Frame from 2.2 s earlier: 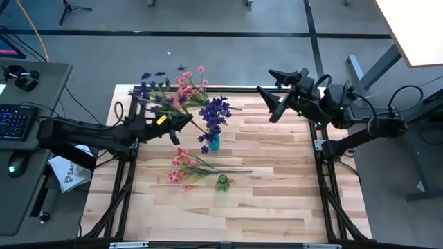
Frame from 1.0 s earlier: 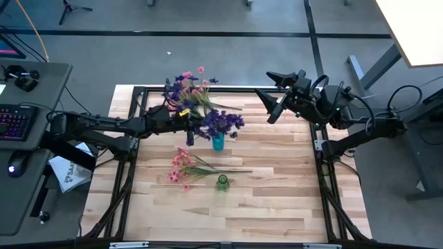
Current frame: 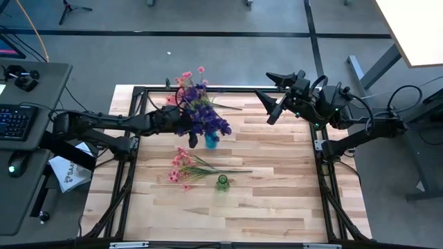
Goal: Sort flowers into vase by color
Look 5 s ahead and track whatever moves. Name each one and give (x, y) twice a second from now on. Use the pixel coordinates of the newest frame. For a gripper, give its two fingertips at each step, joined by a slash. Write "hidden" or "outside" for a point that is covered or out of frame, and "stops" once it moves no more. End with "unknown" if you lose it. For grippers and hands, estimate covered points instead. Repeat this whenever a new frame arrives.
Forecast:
purple flower bunch: (200, 111) (204, 113) (201, 113) (204, 114) (203, 116) (203, 118) (203, 119) (203, 120) (202, 120) stops
purple flower bunch: (211, 127) (210, 127) (209, 127) (210, 132) (206, 133) (205, 133) (204, 133) (203, 133) (202, 134) stops
teal glass vase: (211, 139) (211, 139) (209, 138) (202, 139) (205, 142) (205, 143) stops
robot's left gripper: (209, 126)/(209, 126) (211, 130)/(211, 130) (210, 128)/(211, 130) (206, 124)/(208, 131) (207, 127)/(209, 134) (206, 125)/(208, 132) (203, 126)/(203, 127) (208, 131)/(208, 131) (208, 133)/(209, 136) (203, 125)/(206, 133) (199, 121)/(201, 129)

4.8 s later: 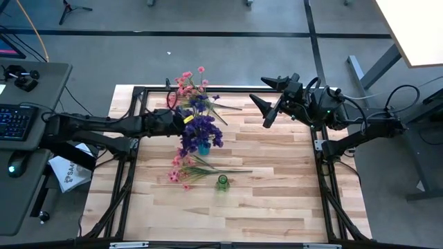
pink flower bunch: (201, 169) (201, 169) (201, 169) (201, 169) (201, 169) (201, 169) (210, 168) (224, 165) (233, 167) stops
robot's left gripper: (202, 122)/(204, 131) (192, 120)/(194, 129) (183, 114)/(185, 122) (165, 101)/(166, 109) (152, 89)/(152, 97) (148, 86)/(146, 92) (142, 83)/(140, 91) (139, 83)/(138, 92) (129, 77)/(128, 86) stops
robot's right gripper: (250, 95)/(261, 79) (250, 95)/(261, 79) (250, 95)/(261, 79) (249, 115)/(258, 100) (250, 166)/(253, 154) (241, 178)/(240, 164) (248, 172)/(248, 172) (267, 162)/(267, 162) (269, 148)/(269, 148) (259, 170)/(259, 167) (252, 178)/(250, 165)

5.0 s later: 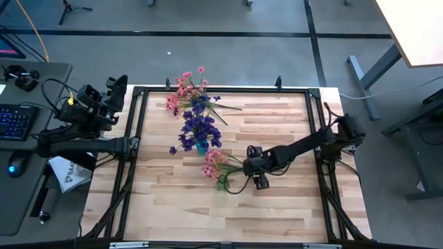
pink flower bunch: (233, 167) (243, 159) (254, 142) (261, 104) (220, 113) (200, 123) (196, 124) (203, 129) (213, 134) (222, 139) (231, 145)
robot's left gripper: (128, 76)/(126, 85) (128, 77)/(126, 85) (129, 77)/(127, 86) (160, 85)/(160, 93) (209, 114)/(209, 128) (217, 129)/(215, 144) (218, 127)/(217, 141) (218, 131)/(218, 132) (199, 143)/(199, 143) (227, 167)/(227, 167) (233, 171)/(233, 171)
robot's right gripper: (252, 178)/(250, 165) (255, 174)/(255, 173) (278, 155)/(278, 155) (269, 129)/(269, 129) (231, 134)/(231, 134) (215, 140)/(215, 140) (214, 142)/(214, 142) (214, 134)/(214, 133) (237, 118)/(242, 97) (261, 107)/(269, 88) (263, 114)/(270, 95)

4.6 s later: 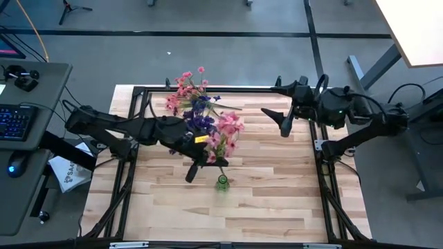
purple flower bunch: (197, 134) (198, 134) (199, 134) (199, 134) (198, 134) (191, 134) (187, 133) stops
pink flower bunch: (224, 140) (232, 147) (239, 152) (236, 159) (233, 177) (234, 189) (234, 196) stops
robot's left gripper: (227, 165)/(227, 165) (234, 171)/(234, 171) (234, 170)/(234, 170) (232, 173)/(232, 173) (225, 171)/(224, 180) (200, 128)/(198, 139) (161, 81)/(163, 93) (162, 82)/(164, 93) (165, 80)/(168, 90) (164, 76)/(168, 86) (162, 74)/(167, 84)
robot's right gripper: (261, 109)/(270, 90) (263, 115)/(271, 96) (263, 116)/(271, 97) (264, 115)/(271, 96) (263, 115)/(271, 96) (265, 100)/(277, 83) (248, 96)/(257, 83) (235, 118)/(238, 108) (230, 128)/(235, 118) (216, 119)/(223, 112) (226, 124)/(227, 124)

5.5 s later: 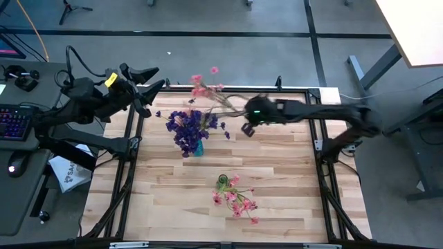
pink flower bunch: (216, 95) (238, 39) (223, 37) (209, 45) (196, 56) (180, 70) (163, 84) (169, 131) (209, 144) (217, 146) (226, 152)
robot's left gripper: (159, 69)/(164, 79) (167, 64)/(173, 75) (217, 88)/(220, 101) (230, 90)/(233, 104) (228, 94)/(228, 98) (212, 94)/(212, 94) (186, 135)/(186, 135) (188, 172)/(188, 172) (212, 177)/(212, 177) (221, 170)/(221, 170) (223, 174)/(223, 175)
robot's right gripper: (245, 118)/(245, 118) (261, 85)/(261, 85) (245, 95)/(245, 95) (233, 114)/(233, 114) (233, 114)/(233, 114) (238, 113)/(239, 105) (247, 112)/(251, 98) (247, 122)/(247, 112) (249, 125)/(249, 116) stops

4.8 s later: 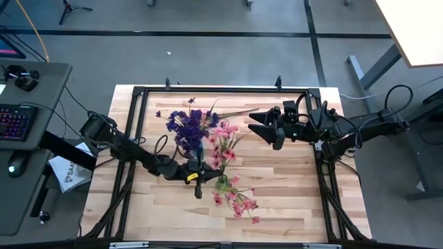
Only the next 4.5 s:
pink flower bunch: (222, 148) (232, 158) (233, 162) stops
pink flower bunch: (217, 117) (217, 117) (217, 117) (217, 117) (217, 117) (217, 117) (217, 117) (227, 90) (242, 52) (220, 50)
robot's left gripper: (223, 173)/(223, 173) (222, 175)/(222, 181) (208, 171)/(207, 182) (173, 138)/(168, 149) (164, 83)/(167, 92) (174, 75)/(179, 83) (174, 76)/(179, 84) (154, 87)/(155, 98) (155, 95)/(156, 107) (187, 101)/(188, 114)
robot's right gripper: (249, 126)/(249, 116) (248, 126)/(249, 116) (248, 126)/(249, 115) (248, 97)/(253, 93) (247, 95)/(253, 92) (241, 117)/(246, 109) (238, 117)/(241, 108) (250, 117)/(250, 117) (266, 83)/(266, 83) (239, 91)/(239, 91)

